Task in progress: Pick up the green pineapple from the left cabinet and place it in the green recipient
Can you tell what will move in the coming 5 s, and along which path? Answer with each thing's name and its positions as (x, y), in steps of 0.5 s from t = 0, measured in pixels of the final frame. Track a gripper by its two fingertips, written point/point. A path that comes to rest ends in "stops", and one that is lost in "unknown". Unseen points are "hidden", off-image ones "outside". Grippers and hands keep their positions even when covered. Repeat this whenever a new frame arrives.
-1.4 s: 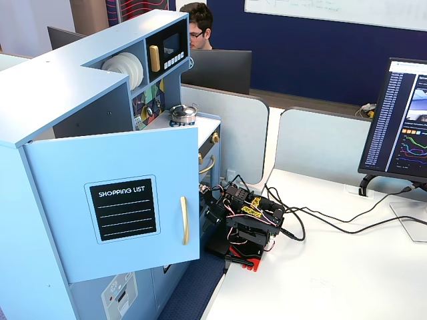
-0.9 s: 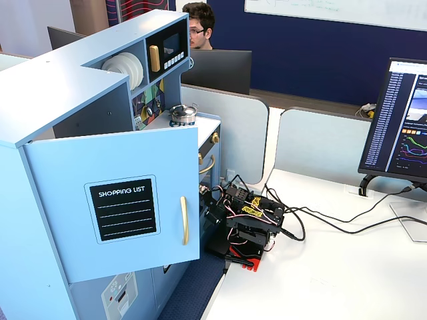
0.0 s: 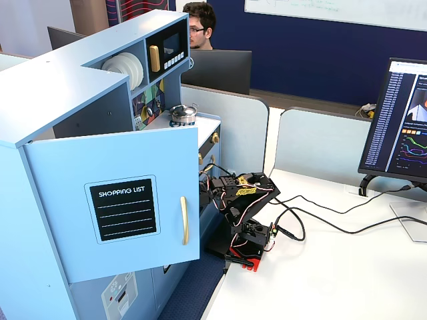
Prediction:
green toy pineapple: hidden hidden hidden hidden hidden hidden hidden hidden (161, 128) (141, 123) hidden
black robot gripper: (164, 200)/(161, 211) (150, 197)/(147, 210) (135, 195)/(132, 209) (127, 196)/(123, 211) (120, 198)/(117, 213) (117, 202)/(115, 213) (152, 191)/(151, 200) (165, 157)/(161, 165) (165, 126)/(158, 133) (147, 122)/(138, 129) (161, 129)/(153, 137)

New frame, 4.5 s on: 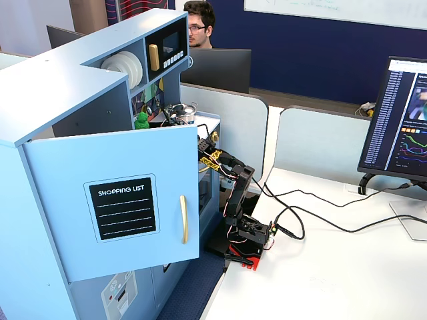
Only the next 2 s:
black robot gripper: (147, 122)/(138, 129) (161, 129)/(153, 137) (173, 143)/(166, 150) (175, 179)/(171, 184) (177, 215)/(176, 219)

